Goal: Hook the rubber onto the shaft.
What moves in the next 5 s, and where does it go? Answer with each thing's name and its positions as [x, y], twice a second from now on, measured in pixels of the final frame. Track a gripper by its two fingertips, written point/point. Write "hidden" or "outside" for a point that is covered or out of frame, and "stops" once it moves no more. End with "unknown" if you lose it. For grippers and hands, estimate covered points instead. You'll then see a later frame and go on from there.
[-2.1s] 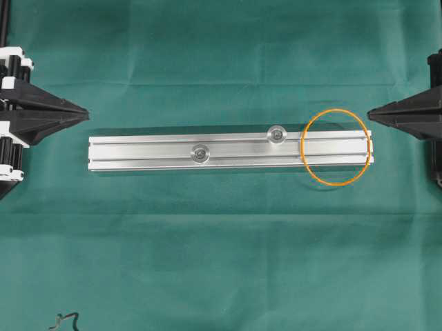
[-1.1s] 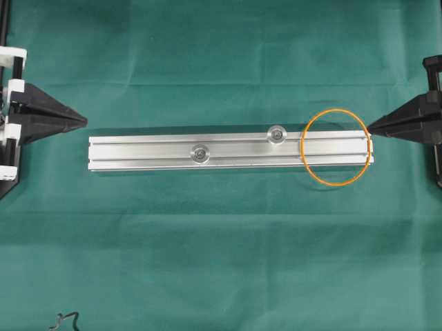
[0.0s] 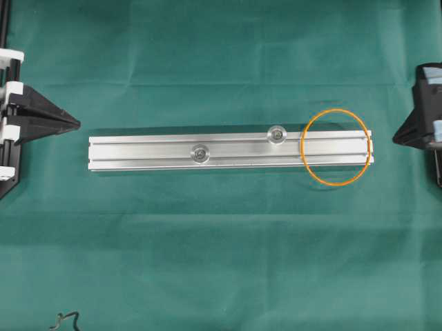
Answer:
robot's right gripper: [396, 143]/[396, 142] [404, 143]/[404, 141] [405, 157]/[405, 127] [405, 166]/[405, 115] [389, 167]/[389, 117] [360, 168]/[360, 118] [360, 168]/[360, 118] [358, 171]/[358, 121] [350, 188]/[348, 140] [339, 200]/[335, 155] [337, 208]/[334, 164]

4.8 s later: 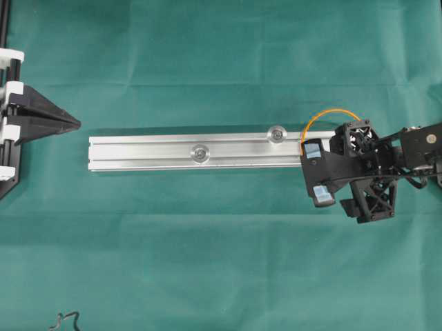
orange rubber ring: [336, 147] [336, 147] [336, 147] [336, 147] [334, 147] [333, 147] [332, 147] [337, 127] [322, 133] [306, 135] [290, 137]
robot's right gripper: [338, 207]/[333, 163] [337, 208]/[335, 165] [334, 210]/[331, 168] [332, 199]/[331, 178] [331, 189]/[331, 187] [335, 188]/[335, 185] [341, 176]/[341, 173] [350, 161]/[350, 158] [335, 163]/[335, 160] [295, 169]/[295, 166] [291, 168]/[291, 165]

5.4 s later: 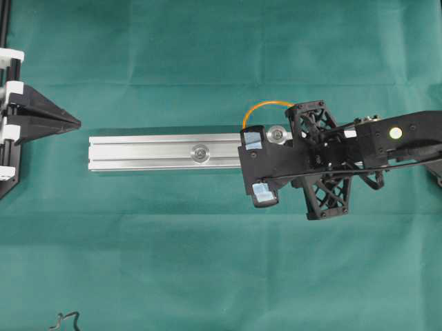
orange rubber ring: [277, 139] [276, 142] [275, 145] [276, 153] [277, 160] [278, 164] [279, 165] [278, 165] [278, 165] [276, 165] [267, 162]
robot's right gripper: [289, 170]/[289, 167] [285, 175]/[285, 171] [285, 177]/[285, 174] [286, 188]/[285, 185] [287, 197]/[287, 194] [289, 205]/[289, 202] [289, 206]/[289, 203] [286, 210]/[287, 207] [281, 212]/[283, 209] [281, 212]/[283, 209] [250, 201]/[252, 199]

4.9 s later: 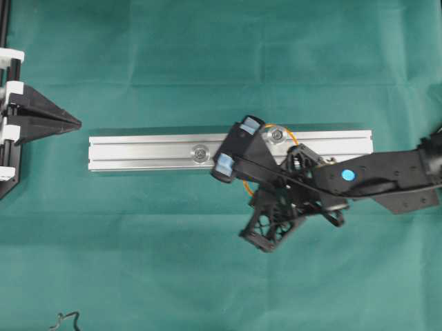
orange rubber ring: [270, 163] [255, 156] [249, 151] [243, 148] [239, 147] stops
robot's right gripper: [259, 206]/[261, 204] [232, 190]/[234, 188] [216, 181]/[219, 179] [205, 174]/[207, 172] [192, 172]/[194, 170] [187, 168]/[189, 166] [185, 166]/[187, 164] [182, 166]/[185, 165] [181, 169]/[183, 168] [182, 170]/[184, 169] [188, 173]/[190, 171]

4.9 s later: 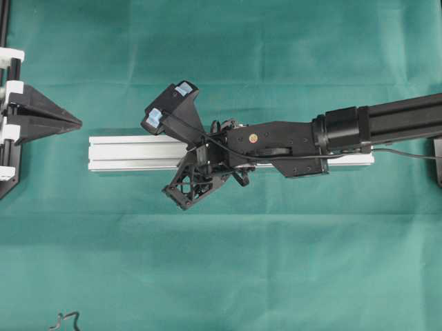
robot's right gripper: [187, 173]/[189, 172] [200, 173]/[202, 172] [215, 173]/[217, 172] [218, 173]/[220, 171] [217, 173]/[220, 170] [204, 184]/[232, 158] [204, 184]/[232, 157] [212, 177]/[241, 148] [230, 163]/[262, 132] [234, 162]/[265, 130] [252, 166]/[270, 123]

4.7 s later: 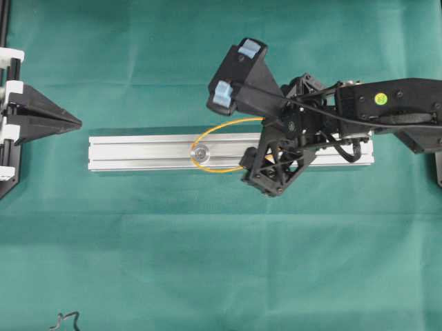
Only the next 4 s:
robot's right gripper: [241, 164]/[268, 128] [257, 166]/[270, 122] [259, 164]/[272, 120] [275, 161]/[288, 117] [305, 158]/[316, 114] [332, 148]/[343, 104] stops

